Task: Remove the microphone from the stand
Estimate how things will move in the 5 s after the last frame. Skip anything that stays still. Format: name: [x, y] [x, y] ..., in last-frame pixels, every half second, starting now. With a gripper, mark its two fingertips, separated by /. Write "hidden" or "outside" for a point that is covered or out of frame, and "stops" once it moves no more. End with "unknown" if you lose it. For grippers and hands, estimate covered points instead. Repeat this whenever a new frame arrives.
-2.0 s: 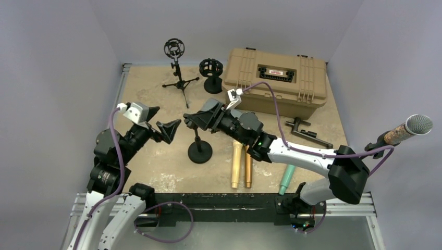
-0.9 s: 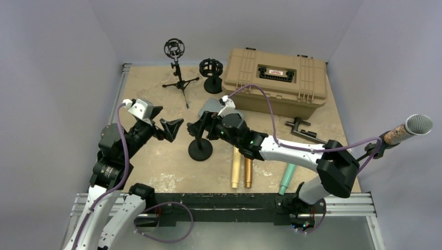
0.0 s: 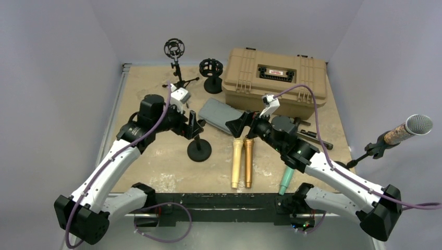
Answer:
black round-base stand with spring clip: [199, 143] [198, 143] [190, 139] [167, 126] [151, 98] [150, 86] stops
robot's left gripper: [188, 120]/[203, 129] [192, 123]/[201, 129] [188, 122]/[196, 127] [160, 111]/[170, 110] [140, 80]/[150, 77] [139, 69]/[147, 65] [133, 77]/[151, 65] [137, 83]/[153, 69] [168, 94]/[186, 90] [171, 95]/[188, 94] [173, 98]/[189, 95]
robot's right gripper: [226, 123]/[243, 120] [227, 124]/[243, 121] [225, 125]/[242, 122] [224, 125]/[240, 122] [229, 132]/[244, 127] [235, 133]/[251, 129] [235, 131]/[252, 129] [254, 122]/[273, 124] [285, 125]/[304, 139] [316, 132]/[327, 152] [341, 141]/[348, 163]

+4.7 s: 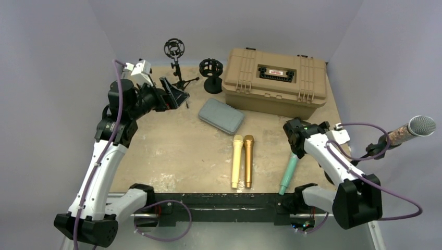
glittery microphone with silver head: [411, 131] [409, 130] [407, 129] [409, 126] [411, 123] [413, 120] [404, 95] [337, 80] [251, 68] [216, 89] [217, 94]
black round-base stand with ring holder: [360, 160] [359, 160] [358, 159] [358, 155] [358, 152] [358, 149] [347, 135] [296, 128] [231, 122] [216, 136] [216, 138]
robot's left gripper: [171, 96]/[188, 94] [174, 97]/[189, 94] [175, 99]/[190, 95] [177, 98]/[191, 94] [179, 99]/[192, 95] [180, 99]/[193, 95] [180, 99]/[193, 95] [180, 99]/[193, 95] [174, 98]/[187, 92] [166, 98]/[181, 96] [165, 102]/[181, 99]
robot's right gripper: [327, 137]/[336, 158] [343, 140]/[351, 162] [347, 143]/[355, 165] [358, 146]/[363, 168] [362, 144]/[364, 160] [362, 151]/[362, 152] [357, 143]/[358, 144] [314, 116]/[315, 117] [238, 116]/[240, 117] [210, 131]/[221, 132] [195, 151]/[221, 149]

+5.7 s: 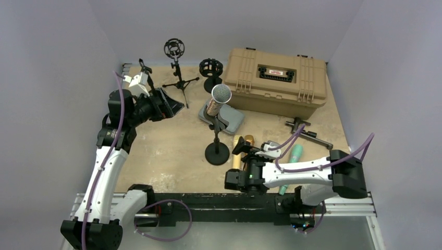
robot's left gripper: [167, 108]/[183, 104] [172, 111]/[186, 110] [173, 114]/[186, 114] [172, 115]/[185, 117] [187, 112]/[198, 120] [194, 108]/[207, 125] [205, 99]/[222, 116] [214, 91]/[227, 105] [217, 94]/[226, 103] stops
robot's right gripper: [241, 136]/[262, 143] [243, 113]/[264, 124] [265, 91]/[289, 104] [301, 43]/[307, 64] [256, 74]/[274, 75] [226, 137]/[240, 124] [220, 146]/[234, 131] [216, 141]/[234, 125] [211, 131]/[230, 118] [210, 126]/[228, 117] [210, 125]/[228, 117]

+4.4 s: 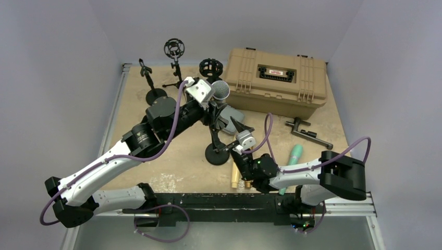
glittery microphone with silver head: [218, 96] [218, 96] [217, 95] [212, 91] [199, 94] [182, 104] [164, 113] [180, 137] [189, 152] [189, 156] [189, 157]
robot's left gripper: [217, 94]/[226, 103] [217, 94]/[227, 103] [217, 94]/[227, 103] [216, 93]/[225, 102] [198, 85]/[208, 92] [153, 73]/[166, 77] [158, 98]/[168, 100] [180, 132]/[189, 133] [187, 149]/[195, 149] [187, 154]/[194, 154] [184, 155]/[197, 154]
robot's right gripper: [210, 126]/[229, 117] [210, 125]/[229, 116] [211, 124]/[229, 116] [216, 121]/[223, 117] [212, 122]/[222, 117] [212, 122]/[224, 116] [214, 122]/[226, 116] [216, 122]/[229, 116] [212, 124]/[233, 114] [218, 122]/[240, 112] [223, 123]/[243, 112]

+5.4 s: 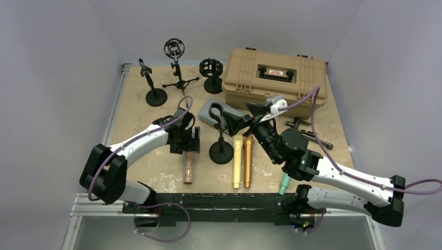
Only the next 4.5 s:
robot's left gripper: [182, 153]/[199, 152] [179, 144]/[197, 143] [193, 123]/[206, 130] [209, 118]/[219, 118] [210, 115]/[218, 115] [208, 130]/[216, 129] [203, 131]/[216, 131] [181, 113]/[197, 118] [142, 111]/[161, 117] [130, 113]/[151, 115]
robot's right gripper: [224, 112]/[245, 103] [223, 104]/[241, 95] [227, 107]/[236, 97] [224, 116]/[229, 107] [225, 118]/[229, 110] [224, 129]/[229, 123] [226, 125]/[234, 118] [248, 99]/[266, 94] [294, 98]/[315, 100] [309, 100]/[329, 106]

